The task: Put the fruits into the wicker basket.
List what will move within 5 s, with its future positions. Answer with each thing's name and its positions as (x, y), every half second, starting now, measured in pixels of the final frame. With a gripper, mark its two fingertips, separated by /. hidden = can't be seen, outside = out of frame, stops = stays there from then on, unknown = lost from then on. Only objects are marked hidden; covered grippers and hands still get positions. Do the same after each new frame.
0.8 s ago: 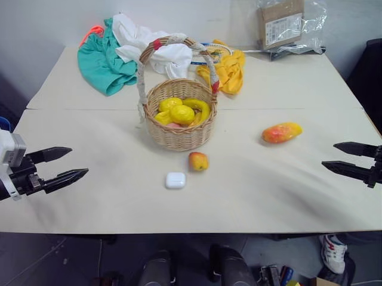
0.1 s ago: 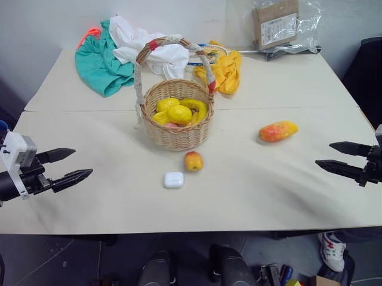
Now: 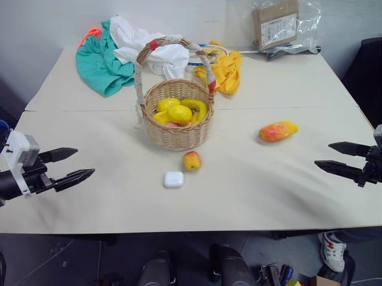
white earbud case: (174, 180) (174, 179) (174, 179) hidden hidden hidden hidden (51, 176) stops
small red-yellow wax apple: (192, 161) (193, 160) (194, 160) (193, 160) (191, 160) (189, 160) (183, 156) (171, 120) (171, 112) (174, 119) (173, 120)
red-yellow mango: (278, 132) (278, 132) (276, 131) (275, 130) (273, 129) (271, 129) (267, 127) (267, 127) (267, 130) (266, 127) (265, 126)
wicker basket: (177, 105) (177, 105) (176, 104) (175, 104) (172, 104) (170, 104) (166, 104) (165, 103) (168, 103) (165, 105) (164, 104)
left gripper: (78, 150)/(95, 170) (158, 168)/(161, 195) (171, 171)/(174, 190) (165, 168)/(168, 189) (147, 162)/(149, 189) (128, 155)/(130, 190) (141, 157)/(141, 194) (131, 141)/(136, 174) (133, 131)/(140, 162) (149, 130)/(153, 161) (154, 126)/(159, 158)
right gripper: (328, 145)/(314, 162) (267, 155)/(265, 185) (248, 164)/(247, 197) (230, 163)/(227, 195) (213, 158)/(207, 183) (196, 152)/(187, 172) (187, 151)/(178, 166) (175, 118)/(164, 130) (186, 89)/(172, 104) (279, 118)/(261, 137) (269, 118)/(261, 142)

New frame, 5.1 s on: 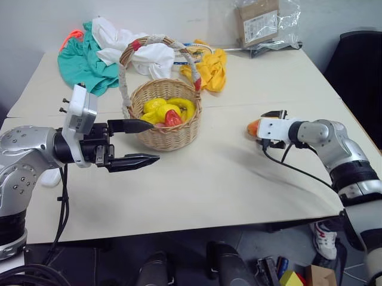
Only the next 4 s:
white earbud case: (51, 178) (47, 179) (49, 177) (47, 178) (44, 181) (43, 182) (51, 176) hidden hidden
small red-yellow wax apple: (173, 120) (169, 120) hidden (167, 120) (165, 121) (168, 119) (199, 115) (262, 129) (288, 136)
red-yellow mango: (265, 126) (218, 127) (166, 109) (150, 104) (141, 102) (141, 100) (179, 92) (257, 104) (289, 109)
wicker basket: (164, 104) (159, 105) (160, 105) (158, 105) (155, 106) (159, 104) (198, 97) (271, 113) (302, 120)
left gripper: (154, 126)/(160, 157) (132, 116)/(142, 145) (112, 110)/(126, 137) (110, 111)/(125, 139) (113, 109)/(127, 138) (119, 105)/(133, 133) (135, 101)/(146, 131) (160, 101)/(165, 129) (170, 102)/(173, 129)
right gripper: (261, 116)/(256, 141) (217, 117)/(212, 139) (181, 93)/(171, 118) (190, 76)/(173, 97) (190, 71)/(172, 87) (194, 75)/(182, 82) (244, 78)/(232, 81) (328, 109)/(305, 118) (381, 128)/(352, 140)

